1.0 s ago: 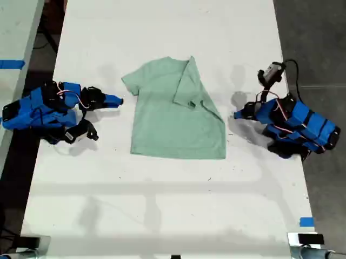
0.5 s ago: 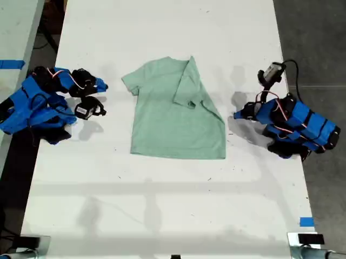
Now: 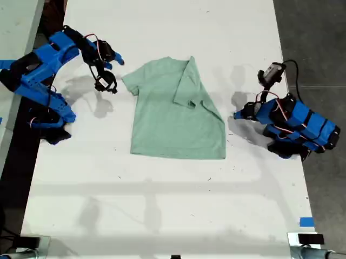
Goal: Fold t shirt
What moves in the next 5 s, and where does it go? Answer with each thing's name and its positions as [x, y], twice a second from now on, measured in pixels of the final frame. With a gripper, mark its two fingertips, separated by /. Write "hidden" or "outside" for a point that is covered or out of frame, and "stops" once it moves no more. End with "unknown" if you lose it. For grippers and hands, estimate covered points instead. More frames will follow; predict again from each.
robot's left gripper: [118, 59]/[124, 57] [127, 78]/[133, 77] [124, 77]/[124, 77] [129, 68]/[135, 67] [128, 73]/[128, 73] [153, 65]/[154, 65] [167, 64]/[175, 62] [98, 45]/[98, 45] [115, 87]/[115, 87] [113, 86]/[113, 86] [113, 86]/[113, 86]

